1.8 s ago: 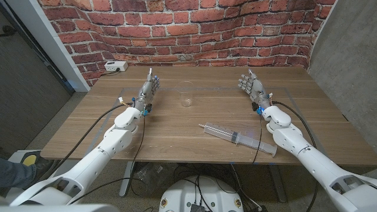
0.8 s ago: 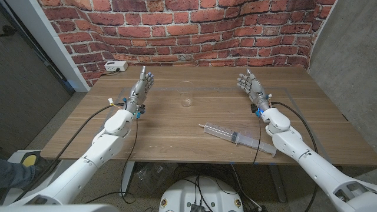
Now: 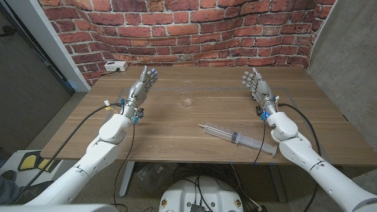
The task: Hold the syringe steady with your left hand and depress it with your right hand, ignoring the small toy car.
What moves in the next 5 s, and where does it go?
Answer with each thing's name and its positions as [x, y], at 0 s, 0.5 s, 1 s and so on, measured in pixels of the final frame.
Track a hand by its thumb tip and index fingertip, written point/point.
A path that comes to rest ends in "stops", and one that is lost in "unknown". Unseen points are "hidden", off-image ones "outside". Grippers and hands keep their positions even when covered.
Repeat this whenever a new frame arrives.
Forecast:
left robot hand: [145, 66]/[154, 69] [153, 68]/[161, 69] [163, 71]/[169, 70] [174, 76]/[178, 72] [185, 83]/[186, 75] [198, 94]/[195, 79] [207, 103]/[204, 81] [215, 110]/[214, 86] [217, 118]/[219, 94] [218, 125]/[223, 104] [216, 129]/[226, 111]
right robot hand: [254, 68]/[245, 72] [259, 68]/[249, 73] [264, 69]/[254, 73] [269, 70]/[257, 74] [269, 70]/[258, 74] [268, 72]/[257, 75] [268, 73]/[257, 76] [269, 74]/[258, 77] [268, 74]/[257, 77] stops

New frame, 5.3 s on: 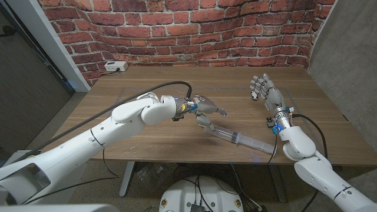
left robot hand: [214, 131]/[227, 115] [214, 131]/[228, 116] [215, 131]/[229, 118] [216, 133]/[230, 120] [217, 135]/[232, 123] [219, 138]/[232, 127] [219, 139]/[232, 127] stops

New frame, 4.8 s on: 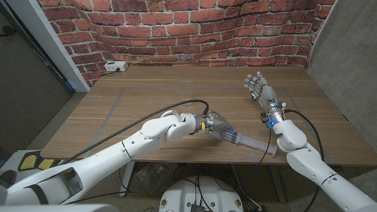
large clear plastic syringe: [239, 138] [237, 139] [236, 139] [231, 133] [224, 125] [219, 117] [213, 109] [209, 103] [210, 97] [210, 92] [211, 86]
left robot hand: [221, 140]/[232, 130] [220, 140]/[230, 130] [218, 140]/[228, 130] [214, 134]/[224, 124] [208, 126]/[217, 116] [202, 120]/[211, 110] [195, 114]/[205, 104] [190, 112]/[198, 100] [191, 108]/[197, 96] [192, 105]/[197, 92] [193, 101]/[197, 88]
right robot hand: [258, 72]/[248, 75] [259, 72]/[248, 76] [259, 72]/[248, 76] [259, 71]/[249, 74] [258, 68]/[249, 72] [259, 66]/[249, 70] [261, 61]/[251, 65] [260, 57]/[251, 61] [260, 55]/[252, 57] [260, 53]/[253, 52] [260, 51]/[254, 48]

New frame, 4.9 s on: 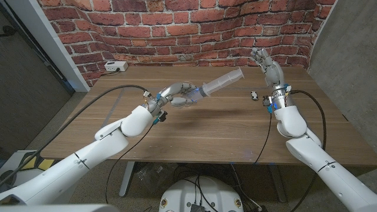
large clear plastic syringe: [211, 87] [213, 82] [217, 77] [221, 74] [224, 74] stops
left robot hand: [192, 102]/[197, 90] [196, 97]/[200, 84] [201, 92]/[204, 80] [205, 90]/[208, 78] [208, 90]/[211, 78] [210, 90]/[213, 78] stops
right robot hand: [259, 51]/[253, 49] [263, 51]/[258, 45] [267, 52]/[263, 43] [269, 52]/[264, 42] [268, 53]/[262, 42] [266, 53]/[260, 43] [265, 53]/[259, 44] [265, 53]/[260, 45] [265, 54]/[259, 46] stops

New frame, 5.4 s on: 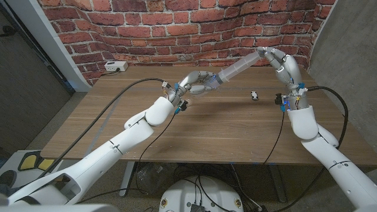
left robot hand: [211, 88]/[215, 76] [213, 88]/[216, 75] [214, 88]/[217, 75] [214, 87]/[219, 74] [216, 87]/[220, 73] [216, 85]/[221, 72] [217, 84]/[222, 71] stops
right robot hand: [265, 54]/[258, 48] [264, 54]/[257, 50] [262, 55]/[255, 51] [261, 55]/[253, 51] [260, 55]/[252, 52] [259, 56]/[251, 53] [257, 57]/[249, 54] [256, 58]/[247, 55] [254, 59]/[245, 57] [252, 60]/[243, 58] [249, 61]/[240, 59]

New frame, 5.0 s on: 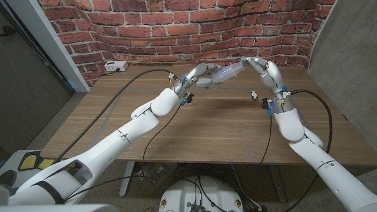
large clear plastic syringe: [221, 75] [220, 75] [219, 75] [219, 75] [219, 75] [219, 75] [218, 75] [217, 76] [214, 76] [210, 77] [207, 78]
left robot hand: [219, 82]/[224, 68] [219, 81]/[224, 68] [219, 81]/[224, 68] [219, 81]/[224, 68] [219, 81]/[224, 67] [219, 81]/[224, 67] [218, 81]/[223, 68] [216, 82]/[221, 68] [212, 83]/[216, 69] [208, 84]/[212, 69] [205, 85]/[209, 69]

